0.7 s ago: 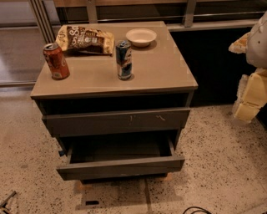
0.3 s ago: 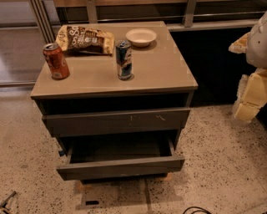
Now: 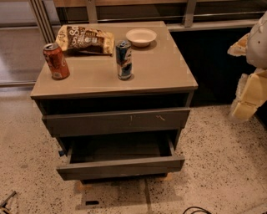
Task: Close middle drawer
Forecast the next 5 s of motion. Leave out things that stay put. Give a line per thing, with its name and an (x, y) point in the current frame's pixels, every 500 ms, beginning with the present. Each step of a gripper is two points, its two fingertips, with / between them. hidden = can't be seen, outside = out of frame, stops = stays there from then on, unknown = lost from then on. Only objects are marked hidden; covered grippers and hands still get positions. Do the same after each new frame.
robot gripper: (228, 52)/(232, 118) (215, 84)/(217, 113) (197, 114)/(197, 126) (183, 134)/(182, 141) (182, 138)/(181, 145) (177, 157)/(177, 163) (170, 172)/(170, 177) (164, 182)/(165, 187) (164, 184)/(164, 189) (163, 182)/(164, 187) (159, 178)/(160, 181)

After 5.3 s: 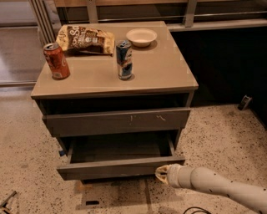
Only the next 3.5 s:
dark gray wooden drawer: (121, 158) (121, 158) (121, 158) (120, 153) (120, 148) (120, 146) (120, 145) (120, 144)
robot gripper: (156, 171)/(156, 174) (156, 170)/(156, 173) (155, 167)/(155, 171) (154, 161)/(154, 164) (153, 155)/(152, 158) (153, 154)/(153, 158) stops

